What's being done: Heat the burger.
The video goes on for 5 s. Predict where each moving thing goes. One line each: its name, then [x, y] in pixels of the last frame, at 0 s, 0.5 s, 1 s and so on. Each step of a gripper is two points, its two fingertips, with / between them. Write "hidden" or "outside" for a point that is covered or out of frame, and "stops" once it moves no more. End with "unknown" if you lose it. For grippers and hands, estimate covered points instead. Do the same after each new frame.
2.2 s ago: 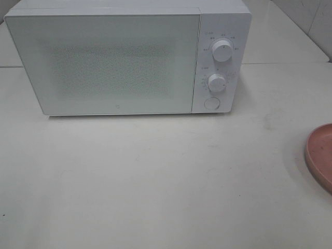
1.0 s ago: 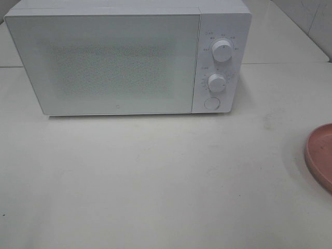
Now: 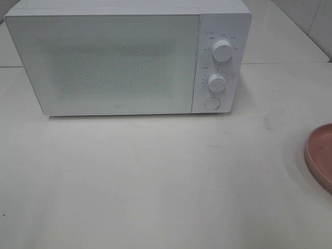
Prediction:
black robot gripper: outside outside outside outside outside [232, 125]/[242, 130] [237, 117]/[247, 115] [250, 113]/[254, 136] [242, 112]/[246, 131] [233, 110]/[236, 121] [224, 108]/[227, 113]

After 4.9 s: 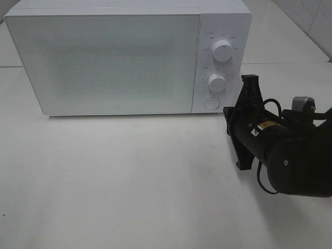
white microwave door: [109, 65] [109, 65] [109, 65] [109, 65] [109, 65] [102, 75] [86, 100] [63, 117] [59, 119] stops
black robot gripper: [225, 108]/[228, 114] [220, 106]/[222, 111] [214, 104]/[216, 108] [211, 103]/[213, 107] [210, 102]/[212, 106] [209, 101]/[211, 106] [209, 101]/[211, 105] [209, 100]/[211, 104] [213, 98]/[214, 103] [224, 108]/[231, 110] [239, 125]/[255, 123]

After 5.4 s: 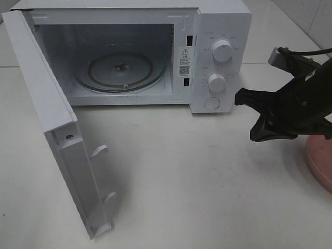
black robot gripper: [252, 139]/[275, 134] [292, 142]/[319, 132] [285, 144]/[331, 127] [304, 144]/[331, 131] [310, 151]/[331, 137] [298, 165]/[331, 153] [293, 172]/[331, 158] [301, 170]/[328, 160] [309, 168]/[324, 161] [317, 167]/[323, 162] [326, 169]/[331, 165]

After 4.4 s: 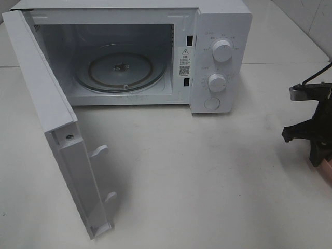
pink plate: [330, 158] [331, 160] [331, 160] [331, 158] hidden hidden [325, 161] [307, 148] [290, 135] [266, 126] [240, 120]
burger with lettuce: hidden hidden hidden hidden hidden hidden hidden hidden [293, 103] [271, 99] [239, 92]
black robot gripper: [315, 166]/[322, 162] [324, 169]/[330, 164] [325, 167]/[331, 163] [324, 164]/[331, 160] [324, 168]/[330, 163] [321, 176]/[327, 170] [311, 182]/[317, 174] [301, 176]/[305, 168] [290, 171]/[293, 162] [273, 162]/[274, 153] [253, 154]/[254, 145]

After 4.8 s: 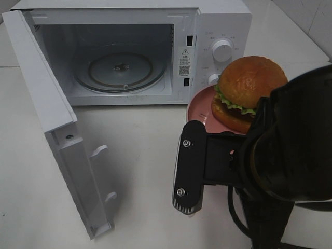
pink plate: [249, 122] [227, 118] [204, 113] [185, 109] [181, 104] [178, 103] [181, 114] [174, 117] [167, 119] [151, 111] [137, 101]
burger with lettuce: [250, 95] [223, 88] [197, 82] [174, 76] [168, 73] [162, 73] [163, 88] [156, 92] [148, 93] [133, 89] [122, 78]
black robot gripper: [259, 156]/[261, 147] [242, 152]/[244, 143] [225, 148]/[226, 138] [211, 144]/[212, 133] [211, 137]/[211, 126] [213, 131]/[213, 121] [227, 133]/[225, 122] [225, 134]/[223, 124] [218, 137]/[216, 127] [195, 128]/[193, 118] [174, 115]/[173, 106]

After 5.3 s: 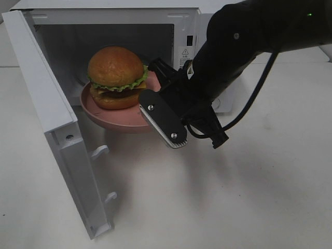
pink plate: [131, 100] [124, 91] [119, 83] [114, 75] [109, 67] [111, 68] [115, 69] stops
burger with lettuce: [117, 78] [113, 69] [109, 61] [105, 53] [100, 46] [102, 47] [106, 49] stops
black robot gripper: [164, 113]/[163, 104] [153, 102]/[151, 94] [143, 93]/[142, 86] [135, 87]/[134, 80] [127, 80]/[126, 73] [125, 83]/[124, 76] [127, 86]/[126, 74] [135, 93]/[131, 63] [147, 104]/[147, 59] [161, 110]/[165, 73] [191, 113]/[195, 93]

